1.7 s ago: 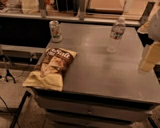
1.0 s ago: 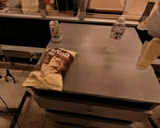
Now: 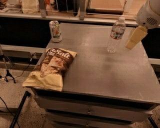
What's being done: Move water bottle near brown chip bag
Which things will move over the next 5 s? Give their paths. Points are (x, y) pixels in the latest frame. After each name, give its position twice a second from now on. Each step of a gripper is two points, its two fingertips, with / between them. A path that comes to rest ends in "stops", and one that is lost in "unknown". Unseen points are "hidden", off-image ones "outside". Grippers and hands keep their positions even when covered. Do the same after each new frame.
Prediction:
robot gripper: (127, 49)/(134, 17) (126, 48)/(133, 17) (125, 46)/(132, 17) (122, 43)/(130, 16) (120, 41)/(128, 16) (119, 41)/(128, 16) (118, 39)/(126, 17) (116, 38)/(125, 17) (115, 35)/(121, 21) (112, 33)/(117, 24) (111, 32)/(116, 24)

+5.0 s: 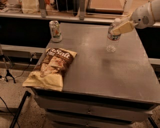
clear plastic water bottle: (114, 36) (111, 35) (108, 32) (109, 30) (108, 33) (105, 37) (96, 40) (90, 42) (89, 43) (86, 44) (83, 44)
robot gripper: (111, 32)/(116, 24) (110, 31)/(114, 22) (108, 26)/(112, 18) (109, 24)/(113, 15) (108, 26)/(112, 17) (105, 30)/(109, 21) (97, 33)/(101, 24) (91, 35)/(95, 26) (89, 36)/(92, 27) (86, 37)/(89, 28) (83, 38)/(86, 29)

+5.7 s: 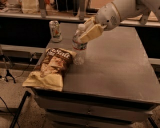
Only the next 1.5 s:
robot gripper: (79, 40)/(81, 30) (80, 45)/(77, 29) (85, 49)/(77, 25) (90, 49)/(82, 25)

